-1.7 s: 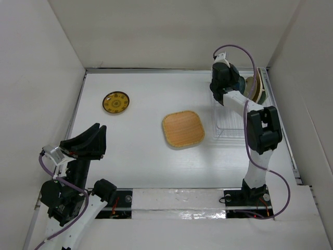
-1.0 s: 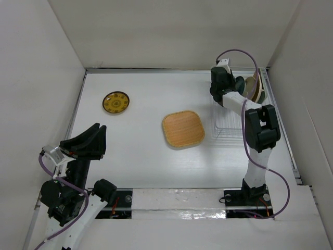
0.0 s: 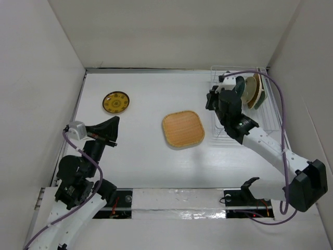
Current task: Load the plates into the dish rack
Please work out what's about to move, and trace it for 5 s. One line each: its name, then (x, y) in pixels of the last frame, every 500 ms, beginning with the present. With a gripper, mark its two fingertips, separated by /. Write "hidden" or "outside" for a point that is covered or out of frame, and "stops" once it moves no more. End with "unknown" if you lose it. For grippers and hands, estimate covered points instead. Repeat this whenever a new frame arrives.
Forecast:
square woven orange plate: (183, 129) (183, 129) (183, 129) (183, 129) (183, 127) (181, 125) (175, 124) (170, 129) (189, 111) (236, 77) (231, 76)
robot's left gripper: (118, 115)/(118, 115) (140, 118)/(140, 118) (140, 118)/(140, 118) (139, 118)/(139, 118) (138, 118)/(138, 118) (138, 118)/(138, 118) (138, 118)/(138, 118) (138, 118)/(138, 118) (136, 118)/(136, 118) stops
robot's right gripper: (209, 93)/(209, 93) (172, 139)/(172, 139) (169, 155)/(169, 155) (177, 151)/(184, 153) (180, 147)/(188, 153) (182, 134)/(186, 141) (181, 136)/(182, 137) (180, 137)/(182, 138) (202, 114)/(203, 114) (242, 79)/(244, 80) (238, 68)/(240, 68)

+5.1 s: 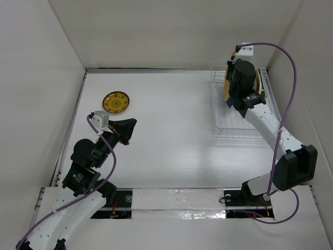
square woven orange plate: (230, 76) (226, 79) hidden hidden (221, 85) (223, 84) stops
robot's left gripper: (135, 118)/(135, 118) (135, 118)/(136, 118) (136, 118)/(136, 118) (136, 118)/(136, 118) (136, 118)/(136, 118) (136, 117)/(137, 117) (130, 116)/(130, 116) (124, 117)/(124, 117) stops
robot's right gripper: (237, 64)/(239, 65) (232, 65)/(234, 65) (227, 63)/(229, 62) (223, 71)/(225, 71) (221, 74)/(233, 76) (219, 68)/(232, 71) (151, 93)/(151, 93) (126, 107)/(132, 110) (125, 105)/(128, 108) (128, 107)/(128, 107) (132, 108)/(132, 108)

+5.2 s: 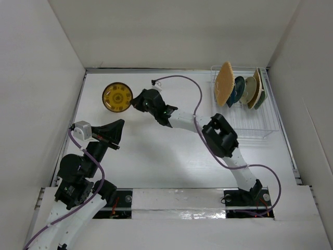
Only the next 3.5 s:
round yellow patterned plate: (118, 97) (189, 61) (210, 72) hidden hidden hidden hidden (219, 83)
robot's left gripper: (123, 118)/(123, 118) (124, 118)/(124, 118) (126, 117)/(126, 117) (128, 117)/(128, 117) (129, 116)/(129, 116) (129, 116)/(129, 116) (129, 116)/(129, 116) (125, 115)/(133, 117)
robot's right gripper: (133, 100)/(133, 100) (202, 70)/(202, 70) (235, 77)/(235, 77) (231, 83)/(231, 83) (227, 85)/(227, 85) (223, 88)/(228, 89) (221, 84)/(232, 88) (187, 98)/(206, 97)

